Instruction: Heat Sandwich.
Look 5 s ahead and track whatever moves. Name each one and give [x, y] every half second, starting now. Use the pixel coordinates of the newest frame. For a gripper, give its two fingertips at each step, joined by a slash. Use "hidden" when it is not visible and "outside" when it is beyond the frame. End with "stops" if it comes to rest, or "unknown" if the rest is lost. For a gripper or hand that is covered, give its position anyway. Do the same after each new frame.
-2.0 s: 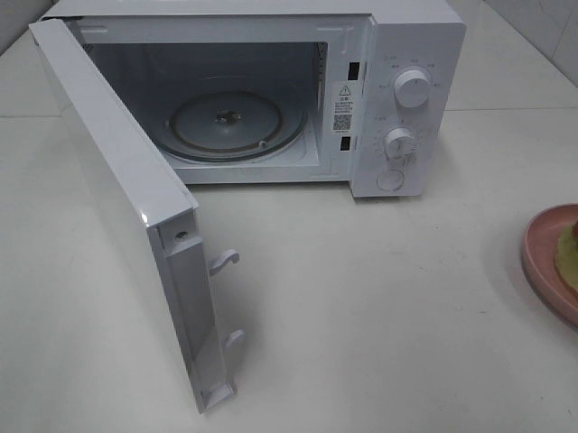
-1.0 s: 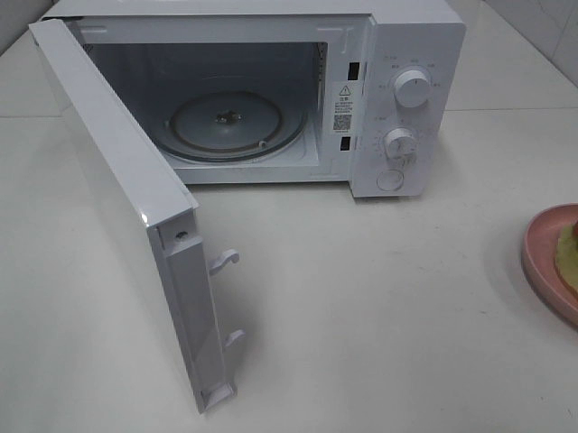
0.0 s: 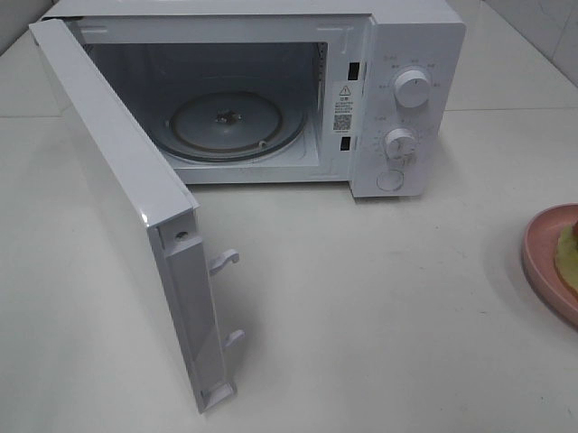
white microwave door: [126, 191] [126, 191] [126, 191] [126, 191] [126, 191] [126, 191] [126, 191] [126, 191] [126, 191] [154, 175] [200, 147]
black robot gripper: outside outside outside outside outside outside outside outside [43, 174]/[51, 229] [96, 160]/[106, 213] [183, 137]/[196, 187]

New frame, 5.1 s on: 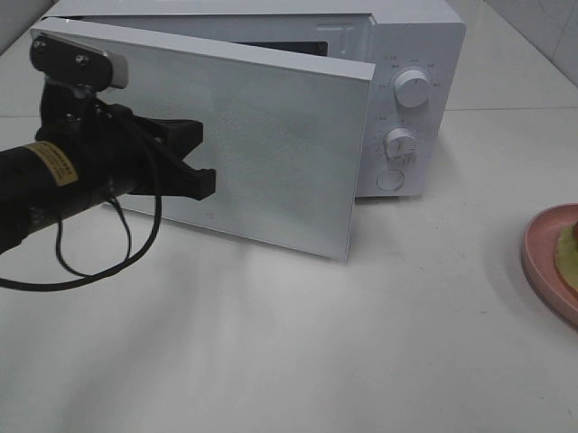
white microwave door: [210, 142] [215, 121] [215, 119] [216, 115] stops
black robot gripper: [201, 133]/[214, 182] [277, 109]/[301, 153] [320, 96]/[355, 131] [345, 96]/[381, 132] [351, 97]/[388, 131] [352, 97]/[390, 130] [325, 99]/[365, 133] [271, 123]/[304, 162] [217, 147]/[243, 190] [174, 166]/[194, 212] outside

